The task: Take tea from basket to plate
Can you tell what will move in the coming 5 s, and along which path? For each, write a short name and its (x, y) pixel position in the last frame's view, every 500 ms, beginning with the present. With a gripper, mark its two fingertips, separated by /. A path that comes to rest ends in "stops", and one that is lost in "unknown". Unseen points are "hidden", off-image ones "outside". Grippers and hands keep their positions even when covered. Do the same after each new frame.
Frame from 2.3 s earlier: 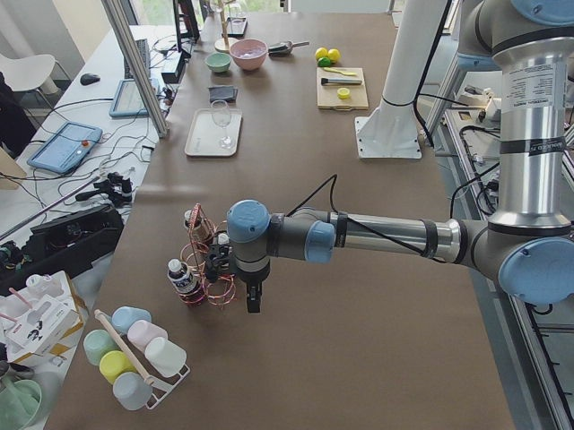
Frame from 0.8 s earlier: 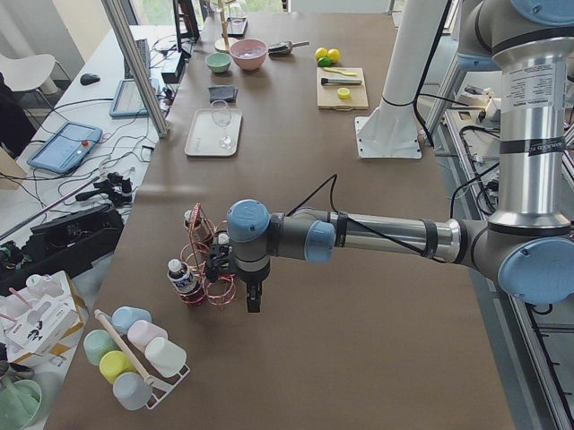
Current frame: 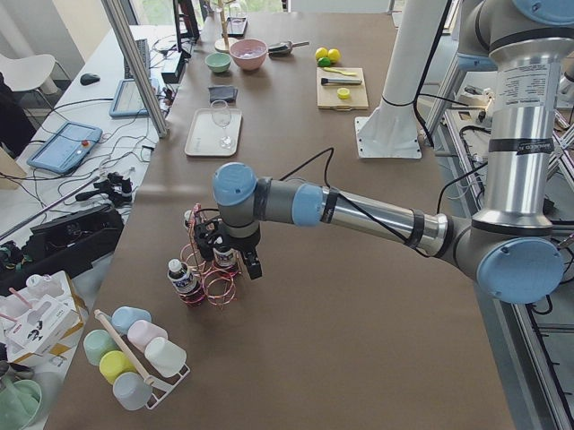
copper wire basket: (213, 260) (213, 260) (213, 260) (213, 260) (213, 260) (213, 260) (215, 259) (218, 258) (221, 255) (225, 203) (256, 158)
tea bottle with white cap: (199, 233) (199, 233) (199, 233) (199, 233) (199, 233) (199, 233) (201, 232) (204, 230) (207, 228) (207, 180) (238, 140)
tea bottle with white cap: (186, 282) (186, 282) (186, 282) (186, 282) (186, 282) (186, 282) (187, 281) (190, 280) (193, 278) (204, 226) (240, 180)
tea bottle with white cap: (226, 256) (226, 256) (226, 256) (226, 256) (226, 256) (226, 256) (228, 255) (231, 253) (234, 250) (235, 199) (265, 153)
robot's left gripper: (253, 276)/(244, 247) (241, 244)/(220, 222) (229, 230)/(199, 217) (207, 229)/(175, 220) (203, 231)/(170, 228) (208, 229)/(176, 229) (213, 226)/(185, 225) (210, 226)/(201, 226) (205, 220)/(198, 220) (213, 162)/(205, 163) (246, 112)/(240, 112)
robot's right gripper: (284, 9)/(284, 1) (283, 6)/outside (278, 1)/outside (272, 4)/outside (271, 13)/(268, 5) (271, 17)/(268, 8) stops

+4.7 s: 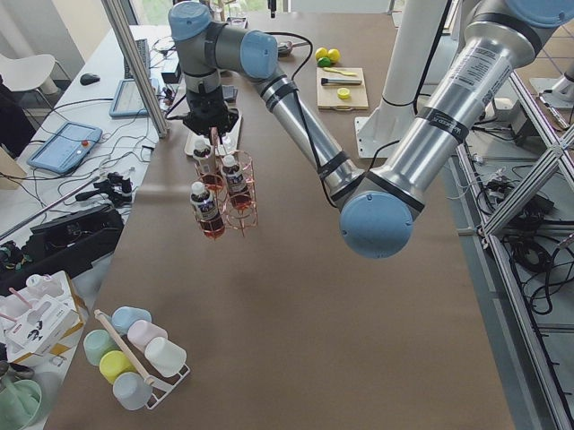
copper wire basket: (227, 186) (270, 145) (276, 122) (281, 115) (288, 116) (295, 117) (296, 118) (294, 119) (291, 120) (289, 120) (286, 121)
tea bottle with white cap: (207, 166) (252, 128) (260, 107) (267, 99) (275, 101) (282, 103) (283, 104) (282, 105) (279, 105) (276, 105) (273, 105)
tea bottle with white cap: (207, 211) (254, 166) (262, 142) (268, 133) (275, 133) (282, 133) (283, 134) (281, 134) (279, 135) (276, 135) (274, 135)
tea bottle with white cap: (236, 183) (279, 140) (285, 121) (290, 113) (297, 113) (304, 112) (305, 113) (303, 114) (300, 114) (297, 115) (294, 115)
robot's left gripper: (222, 142)/(214, 143) (256, 101)/(249, 101) (274, 78)/(268, 79) (288, 75)/(282, 76) (288, 71)/(282, 72) (289, 76)/(284, 76) (288, 79)/(283, 80) (286, 80)/(281, 81) stops
robot's right gripper: (272, 18)/(269, 10) (272, 18)/(269, 10) (272, 19)/(269, 10) (272, 19)/(269, 11) (272, 20)/(269, 11) (272, 20)/(269, 11) (269, 23)/(267, 14) (267, 32)/(263, 24) (271, 33)/(265, 26) (277, 42)/(266, 37) (282, 64)/(269, 57)

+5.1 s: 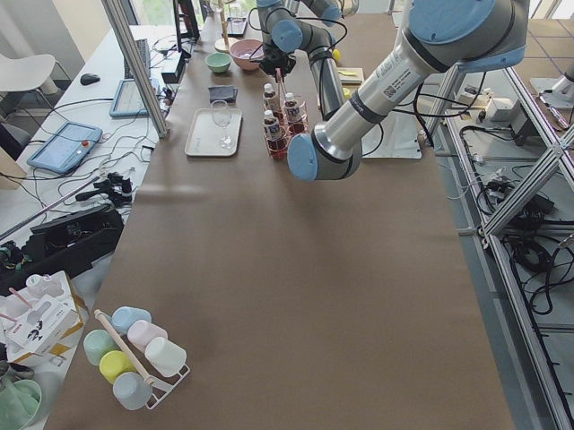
robot's right gripper: (282, 66)/(269, 60) (279, 78)/(266, 71) (275, 84)/(261, 76) (279, 87)/(265, 80) (277, 90)/(264, 85) (276, 91)/(264, 86) (275, 91)/(264, 87) (273, 91)/(265, 88) (272, 91)/(265, 88) (272, 91)/(266, 88) (274, 88)/(269, 86)

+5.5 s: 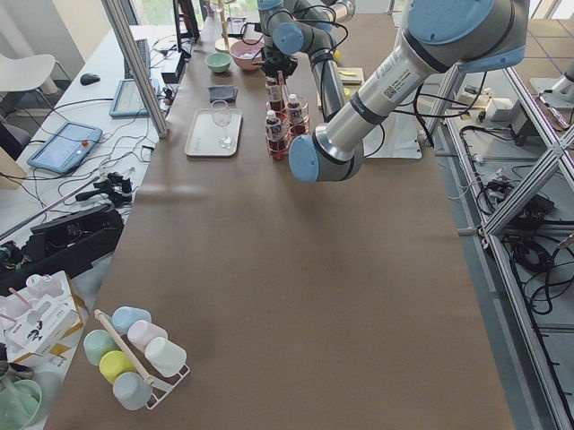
copper wire basket: (287, 121) (286, 121) (286, 121) (286, 121) (286, 121) (286, 121) (286, 121) (286, 121) (286, 121) (281, 121) (269, 120)
tea bottle with white cap: (274, 96) (269, 87) (257, 79) (245, 70) (229, 75) (213, 83) (210, 92) (213, 100) stops
tea bottle with white cap: (275, 135) (275, 135) (275, 135) (275, 135) (275, 135) (275, 135) (275, 135) (275, 135) (275, 135) (269, 136) (255, 137)
tea bottle with white cap: (295, 116) (294, 116) (294, 116) (294, 116) (294, 116) (294, 116) (294, 116) (294, 116) (294, 116) (289, 117) (278, 118)
robot's left gripper: (284, 84)/(279, 85) (284, 84)/(279, 85) (284, 84)/(279, 85) (284, 84)/(279, 84) (283, 84)/(278, 85) (283, 84)/(278, 85) (283, 85)/(278, 85) (283, 85)/(278, 85) (283, 85)/(278, 85) (282, 84)/(277, 84) (271, 81)/(266, 81)
robot's right gripper: (272, 80)/(267, 78) (265, 65)/(259, 64) (258, 53)/(252, 51) (243, 45)/(238, 43) (219, 49)/(214, 46) (204, 61)/(200, 57) (204, 77)/(200, 73) (208, 84)/(204, 80) (210, 85)/(206, 81) stops

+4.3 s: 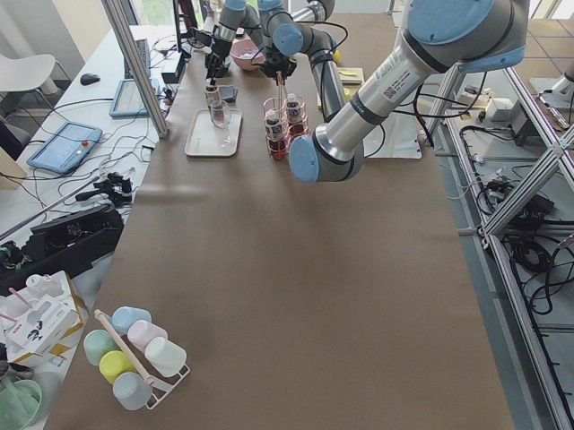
copper wire basket: (286, 121) (275, 120) (263, 119) (259, 145) (255, 174) (239, 197) (219, 217) (199, 237) stops
tea bottle with white cap: (275, 135) (262, 137) (248, 138) (240, 164) (232, 194) (213, 217) (192, 238) (170, 259) (170, 260) (174, 258) (177, 257)
tea bottle with white cap: (294, 116) (283, 118) (272, 119) (268, 144) (264, 173) (248, 194) (228, 214) (207, 233) (206, 235) (208, 233) (210, 232)
robot's left gripper: (283, 85)/(278, 85) (277, 82)/(272, 83) (265, 81)/(260, 81) (252, 96)/(246, 96) (246, 132)/(239, 131) (233, 177)/(227, 176) (195, 200)/(188, 199) (177, 209)/(170, 208) (181, 208)/(174, 208) (184, 208)/(177, 208) (187, 204)/(175, 204)
robot's right gripper: (211, 85)/(207, 82) (212, 85)/(208, 82) (215, 84)/(208, 78) (221, 80)/(209, 72) (232, 60)/(221, 52) (244, 30)/(236, 23) (252, 19)/(247, 12) (264, 17)/(261, 10) (275, 14)/(276, 7) (280, 13)/(283, 6) (281, 14)/(285, 7)

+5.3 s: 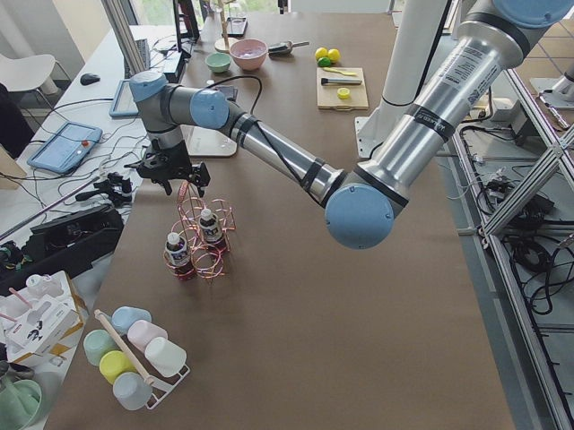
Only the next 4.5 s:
robot's left gripper: (200, 197)/(172, 195) (217, 188)/(187, 183) (239, 175)/(208, 169) (266, 195)/(235, 191) (280, 243)/(249, 238) (289, 272)/(262, 257) (286, 293)/(271, 266) (275, 295)/(270, 266) (272, 300)/(272, 269) (271, 303)/(270, 272)

